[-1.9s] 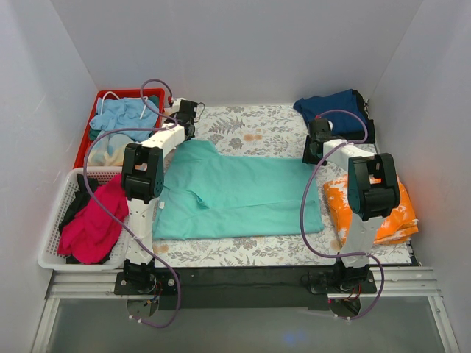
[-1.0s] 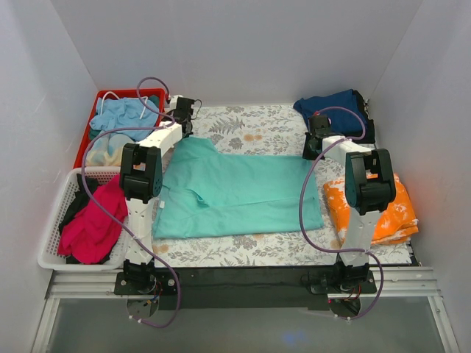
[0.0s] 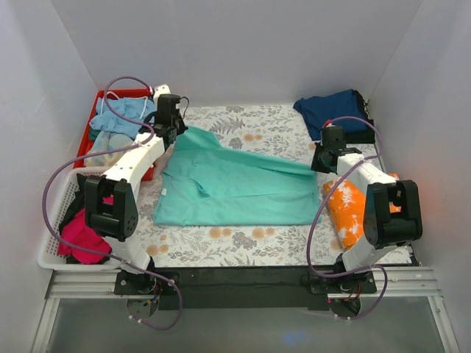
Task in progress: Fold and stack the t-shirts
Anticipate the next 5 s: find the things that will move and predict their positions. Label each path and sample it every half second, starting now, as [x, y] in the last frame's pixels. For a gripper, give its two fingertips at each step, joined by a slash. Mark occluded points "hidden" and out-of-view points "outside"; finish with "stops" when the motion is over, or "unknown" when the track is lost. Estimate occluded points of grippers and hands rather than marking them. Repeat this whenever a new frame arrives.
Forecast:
teal t-shirt: [232, 185] [234, 193] [236, 199] [237, 200] [237, 200] [237, 201] stops
robot's left gripper: [177, 126]/[178, 126] [170, 156]/[171, 156] [165, 178]/[166, 177] [161, 185]/[165, 181] [167, 186]/[171, 183] [171, 187]/[175, 184] [178, 200]/[182, 197] [178, 203]/[182, 201] [173, 208]/[178, 205] [174, 214]/[179, 211] [173, 211]/[175, 210]
robot's right gripper: [316, 168]/[316, 168] [319, 183]/[319, 183] [318, 194]/[321, 194] [316, 189]/[322, 191] [306, 183]/[309, 183] [306, 204]/[310, 205] [311, 205]/[314, 206] stops

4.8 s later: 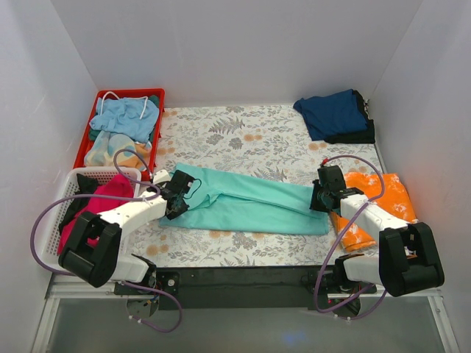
teal t-shirt: [241, 203] [241, 203] [241, 203] [241, 203] [241, 203] [242, 204] [241, 203] [241, 201] [242, 189] [244, 162] [247, 160]
robot's left gripper: [174, 213]/[178, 211] [169, 211]/[170, 210] [181, 195]/[182, 194] [203, 190]/[205, 189] [213, 200]/[215, 200] [218, 205]/[220, 204] [205, 198]/[209, 197] [196, 201]/[200, 199] [190, 174]/[194, 172] [218, 124]/[222, 122] [214, 110]/[221, 107]
robot's right gripper: [312, 206]/[315, 206] [312, 206]/[315, 206] [312, 206]/[315, 206] [312, 206]/[315, 206] [312, 206]/[315, 206] [312, 206]/[315, 206] [314, 200]/[318, 201] [313, 189]/[318, 190] [313, 190]/[318, 190] [297, 193]/[302, 193] [284, 202]/[289, 201]

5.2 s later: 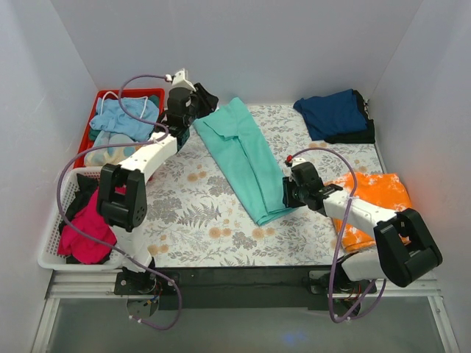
teal t-shirt: [247, 160] [247, 160] [247, 160] [247, 160] [245, 163] [240, 169] [233, 176] [232, 178] stops
robot's left gripper: [212, 102]/[218, 100] [227, 191]/[234, 188] [241, 208]/[249, 205] [251, 216]/[259, 212] [250, 220]/[251, 219] [227, 227]/[228, 227] [207, 234]/[208, 233] [205, 235]/[206, 234] [206, 235]/[207, 234] [203, 238]/[204, 237] [201, 237]/[202, 237]
robot's right gripper: [283, 201]/[288, 200] [281, 197]/[294, 195] [283, 197]/[296, 195] [283, 200]/[296, 197] [288, 199]/[292, 198] [285, 215]/[286, 215] [272, 235]/[280, 233] [262, 233]/[272, 230] [252, 236]/[258, 234] [258, 242]/[258, 242] [256, 244]/[256, 244]

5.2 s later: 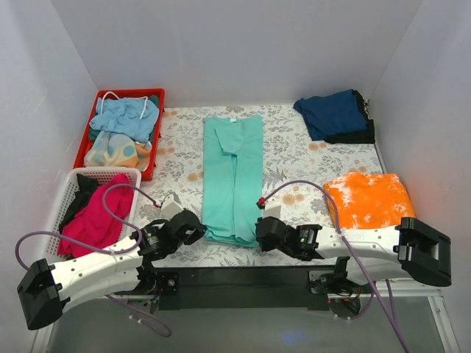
teal t-shirt: [233, 181] [233, 169] [233, 161] [232, 155] stops
robot's left gripper: [204, 228]/[205, 227] [202, 208]/[203, 207] [204, 178]/[205, 178] [207, 167]/[208, 167] [203, 148]/[214, 143] [207, 168]/[218, 164] [210, 178]/[216, 176] [208, 179]/[214, 177] [197, 181]/[204, 178] [197, 185]/[206, 182] [199, 188]/[206, 185]
robot's right gripper: [257, 237]/[257, 237] [256, 208]/[256, 208] [258, 181]/[258, 181] [255, 169]/[255, 169] [250, 159]/[260, 157] [238, 178]/[247, 175] [236, 182]/[244, 180] [236, 157]/[244, 155] [253, 155]/[262, 153] [254, 191]/[265, 188] [247, 192]/[256, 189]

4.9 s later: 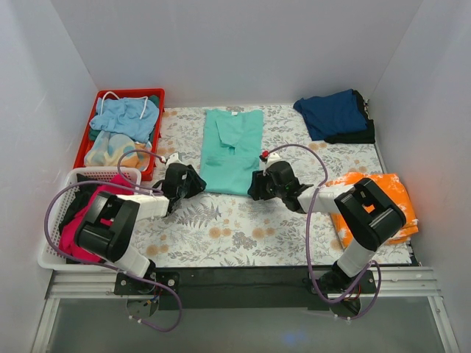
teal t-shirt: [231, 153] [232, 158] [229, 170] [229, 177] [229, 179] [227, 173] [224, 165] [223, 158] [223, 155] [223, 154] [225, 151]
robot's left gripper: [198, 188]/[206, 184] [205, 193]/[206, 192] [209, 214]/[210, 213] [205, 214]/[206, 214] [201, 220]/[202, 219] [198, 202]/[199, 201] [198, 168]/[199, 167] [193, 147]/[194, 146] [186, 136]/[197, 130] [191, 142]/[200, 138] [205, 142]/[212, 139]
robot's right gripper: [248, 191]/[258, 188] [252, 195]/[252, 195] [261, 203]/[261, 203] [265, 210]/[265, 210] [264, 215]/[264, 215] [260, 195]/[260, 195] [249, 161]/[249, 161] [245, 149]/[245, 149] [245, 134]/[253, 131] [234, 145]/[242, 143] [232, 142]/[239, 141]

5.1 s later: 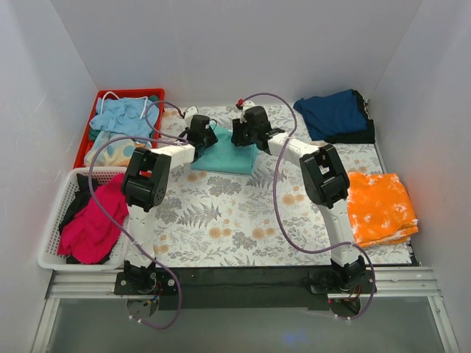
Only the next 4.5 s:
teal t-shirt: [225, 151] [227, 150] [224, 150] [223, 150] [223, 150] [223, 150] [233, 149] [269, 140] [304, 127] [326, 123]
robot's left gripper: [205, 140]/[213, 136] [203, 132]/[210, 128] [190, 128]/[199, 123] [185, 146]/[194, 142] [182, 157]/[191, 152] [185, 162]/[194, 156] [188, 161]/[196, 155] [189, 164]/[197, 158] stops
robot's right gripper: [233, 140]/[239, 138] [257, 127]/[263, 126] [246, 139]/[262, 135] [243, 153]/[258, 150] [246, 156]/[260, 154] [239, 153]/[250, 152] [247, 155]/[247, 155] [290, 143]/[290, 143] [328, 108]/[328, 108] [360, 107]/[360, 107]

